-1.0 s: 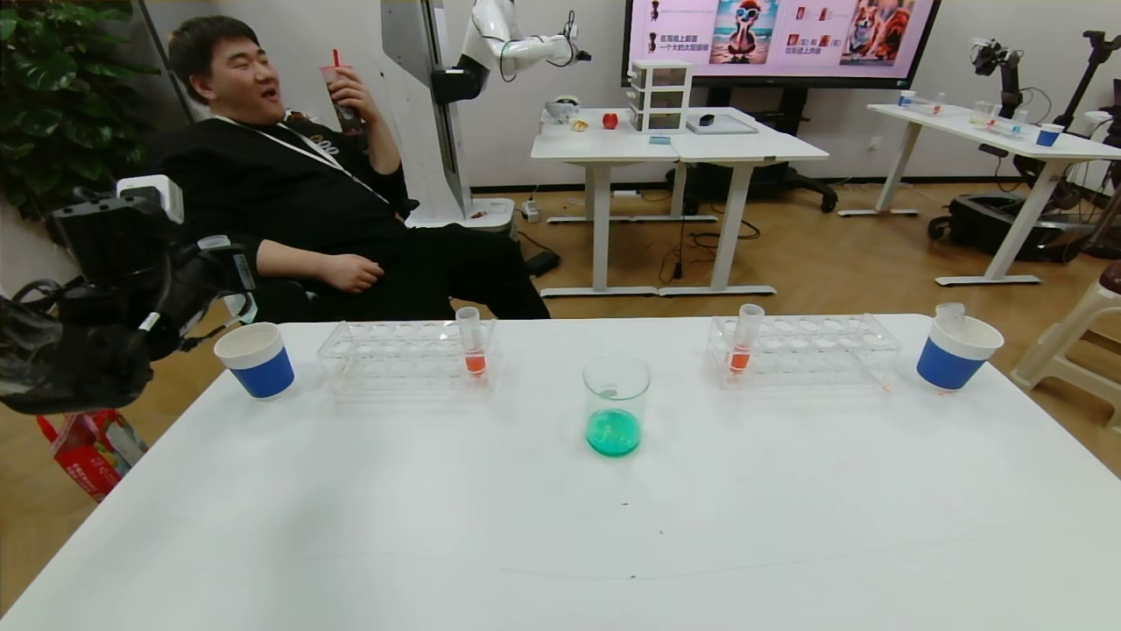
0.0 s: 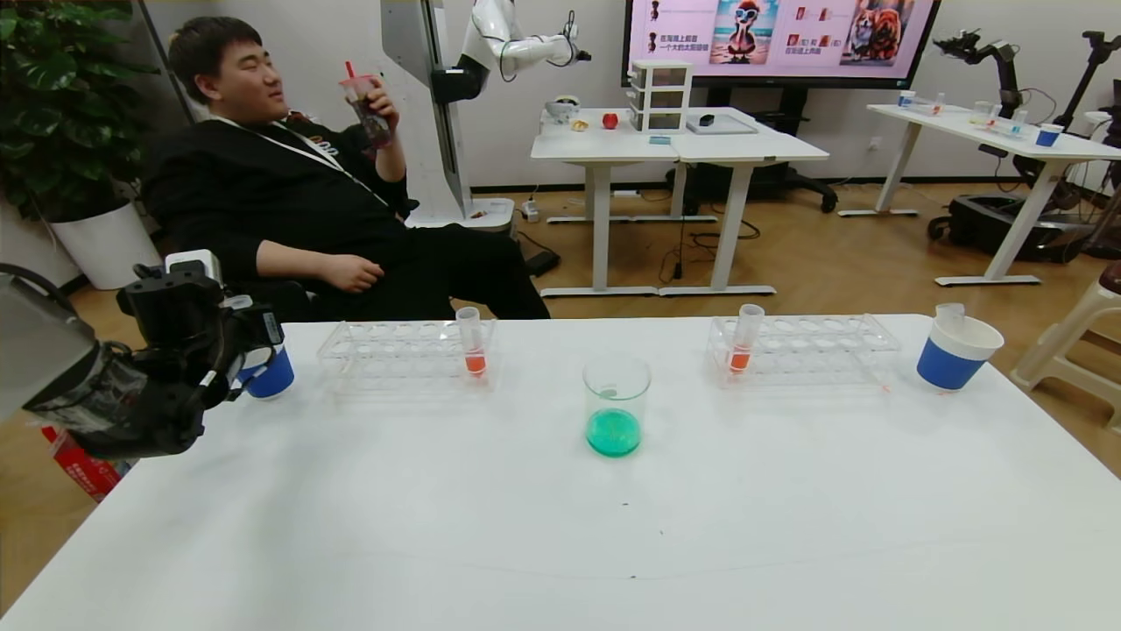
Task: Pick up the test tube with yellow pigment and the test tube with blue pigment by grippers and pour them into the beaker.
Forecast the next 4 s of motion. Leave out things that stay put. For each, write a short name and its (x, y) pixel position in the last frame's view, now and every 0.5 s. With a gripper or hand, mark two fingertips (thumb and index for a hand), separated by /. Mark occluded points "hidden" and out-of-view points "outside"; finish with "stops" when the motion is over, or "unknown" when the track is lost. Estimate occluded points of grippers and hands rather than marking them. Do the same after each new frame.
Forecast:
bubble tea cup with red straw: (370, 110) (357, 109) (345, 109) (333, 113) (320, 117) (322, 119) (324, 121) (332, 118) (375, 124)
black robot gripper: (233, 328)/(268, 321) (223, 305)/(280, 299) (209, 279)/(283, 275) (176, 231)/(227, 230) (144, 182)/(170, 186) outside outside outside outside
human hand on the right: (380, 91)/(370, 79) (361, 87)/(353, 86) (344, 85)/(336, 94) (332, 92)/(322, 99) (320, 100)/(308, 105) (320, 100)/(309, 106) (320, 100)/(310, 107) (333, 92)/(324, 98) (385, 105)/(371, 96)

